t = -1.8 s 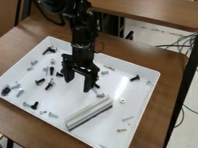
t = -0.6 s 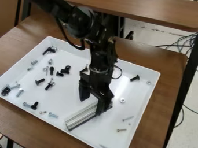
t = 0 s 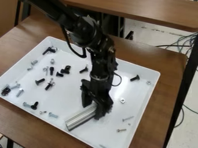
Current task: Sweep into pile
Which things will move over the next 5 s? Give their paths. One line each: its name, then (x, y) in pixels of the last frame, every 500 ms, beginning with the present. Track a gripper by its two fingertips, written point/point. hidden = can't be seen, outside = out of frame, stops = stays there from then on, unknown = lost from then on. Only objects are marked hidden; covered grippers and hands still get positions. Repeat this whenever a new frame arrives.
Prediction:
aluminum extrusion bar: (89, 113) (80, 110) (45, 91) (24, 89) (24, 84) (36, 69) (46, 62) (58, 63) (85, 75) (110, 95) (118, 112)
black countersunk bolt: (40, 82) (40, 82) hidden (40, 82) (40, 82) (45, 76) (50, 74) (57, 77) (79, 92) (83, 107) (87, 108)
black socket bolt: (52, 71) (52, 71) hidden (52, 71) (52, 71) (52, 71) (56, 71) (62, 75) (85, 89) (107, 111) (118, 130)
short black bolt: (59, 74) (59, 74) (59, 74) (59, 74) (59, 74) (59, 74) (60, 75) (63, 76) (86, 90) (104, 121) (112, 144)
black T-nut: (66, 70) (66, 70) (66, 70) (66, 70) (66, 70) (66, 70) (66, 70) (68, 70) (91, 83) (114, 105) (127, 121)
black countersunk bolt: (84, 70) hidden (84, 70) (84, 70) (84, 70) (84, 70) (84, 70) (84, 70) (99, 79) (121, 99) (136, 112)
short black bolt: hidden hidden (96, 85) (96, 85) (96, 85) (96, 85) (96, 85) (96, 85) (103, 89) (117, 108) (126, 128)
silver bolt: hidden hidden (94, 90) (94, 90) (94, 90) (94, 90) (94, 90) (94, 90) (101, 95) (113, 116) (121, 138)
silver round-head bolt: hidden hidden (101, 96) (101, 96) (101, 96) (101, 96) (101, 96) (101, 96) (104, 96) (116, 115) (125, 134)
long brass screw: hidden (109, 68) (109, 68) (109, 68) (109, 68) (109, 68) (109, 68) (109, 68) (121, 72) hidden hidden
thin silver screw: (128, 119) (128, 119) (128, 119) (128, 119) (128, 119) (127, 117) (127, 112) (128, 107) (128, 106) hidden hidden
thin metal screw: (122, 130) (122, 130) (122, 130) (122, 130) (122, 130) (122, 130) (122, 130) (122, 130) (122, 130) (117, 135) (110, 140)
silver hex bolt: (20, 93) (20, 93) (20, 93) hidden hidden (27, 78) stops
silver bolt: (15, 87) (15, 87) (15, 87) hidden (11, 84) (15, 84) stops
robot gripper: (85, 107)/(97, 119) (79, 103)/(89, 112) (39, 87)/(53, 89) (17, 93)/(30, 90) (18, 88)/(30, 86) (30, 70)/(42, 71) (42, 60)/(52, 63) (54, 60)/(64, 64) (84, 71)/(93, 77) (109, 90)/(118, 98) (115, 107)/(126, 116)

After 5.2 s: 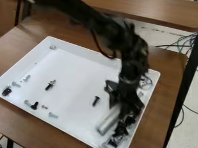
aluminum extrusion bar: (114, 116) (82, 90) (50, 64) (39, 68) (33, 78) (44, 87) (67, 94) (98, 105) (111, 115) (89, 110) (52, 94)
black countersunk bolt: (96, 101) (89, 102) (81, 103) (89, 105) (81, 112) (85, 115) (97, 114) (106, 123) (117, 133) stops
black socket bolt: (118, 133) (118, 134) (118, 134) (118, 134) (118, 134) (118, 134) (118, 134) (118, 134) (117, 138) (114, 142) (113, 142)
short black bolt: (112, 143) (112, 143) (113, 143) (113, 143) (113, 143) (113, 143) (113, 143) (112, 144) (108, 145) (104, 145) (103, 144)
black countersunk bolt: (137, 109) (137, 106) (137, 104) (137, 104) (137, 104) (137, 104) (137, 104) (137, 104) (138, 103) stops
short black bolt: (124, 130) (124, 130) (124, 130) (124, 130) (124, 130) (124, 130) (124, 130) (125, 131) (125, 133) (124, 134) (124, 134)
silver bolt: (121, 141) (121, 140) (122, 140) (122, 140) (122, 140) (122, 140) (122, 140) (121, 141) (117, 144) (114, 146) (113, 146)
silver round-head bolt: hidden hidden (123, 107) (128, 109) (125, 107) (124, 105) (123, 104) (125, 107) (127, 109) hidden (121, 97)
thin metal screw: (107, 142) (107, 142) (107, 142) (107, 142) (107, 142) (107, 142) (107, 142) (107, 142) (104, 142) (99, 142) (96, 141)
black bolt: (49, 86) (49, 86) (49, 86) (49, 86) (49, 86) (61, 90) (81, 95) hidden hidden (135, 97) (135, 97)
black round-head bolt: (35, 106) (35, 106) (35, 106) (35, 106) (35, 106) (50, 106) (75, 107) (107, 112) (122, 119) (122, 121) (121, 121)
silver bolt: (28, 103) (28, 103) (28, 103) (28, 103) (28, 103) (31, 106) (37, 110) (39, 111) (39, 111) (39, 111) (38, 110)
silver hex bolt: (27, 78) (27, 78) (27, 78) (25, 83) (23, 90) hidden hidden hidden (117, 124) stops
silver bolt: (16, 84) (16, 84) (16, 84) (14, 87) (10, 92) (8, 94) stops
robot gripper: (111, 109)/(121, 119) (81, 85)/(88, 94) (52, 61)/(56, 68) (40, 66)/(44, 74) (34, 76)/(38, 84) (44, 83)/(51, 91) (65, 89)/(75, 95) (94, 100)/(106, 105) (107, 109)/(121, 114) (84, 105)/(97, 109) (46, 93)/(58, 95)

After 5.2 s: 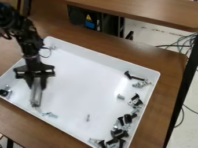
aluminum extrusion bar: (37, 88) (27, 83) (32, 73) (39, 62) (43, 59) (69, 70) (104, 90) (101, 97) (80, 91) (63, 87) (61, 89)
silver round-head bolt: (121, 97) (122, 96) (122, 95) (122, 95) (122, 95) (122, 95) (122, 95) hidden hidden (124, 114) (124, 114)
silver nut: (135, 102) (135, 102) (135, 102) (135, 102) (135, 102) (135, 102) (135, 102) hidden hidden (131, 105) (131, 105)
silver bolt: (38, 109) (35, 108) stops
robot gripper: (31, 89)/(43, 90) (21, 85)/(34, 84) (26, 72)/(38, 74) (34, 60)/(45, 63) (40, 56)/(49, 61) (67, 66)/(75, 73) (102, 85)/(109, 94) (99, 91)/(107, 100) (77, 85)/(87, 92) (60, 80)/(72, 85) (65, 77)/(79, 83)

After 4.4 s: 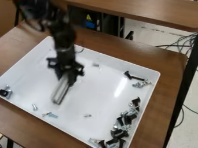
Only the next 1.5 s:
aluminum extrusion bar: (63, 87) (61, 88) (59, 90) (57, 91)
robot gripper: (59, 81)/(71, 86) (64, 77)/(78, 84) (69, 74)/(85, 82) (73, 71)/(93, 80)

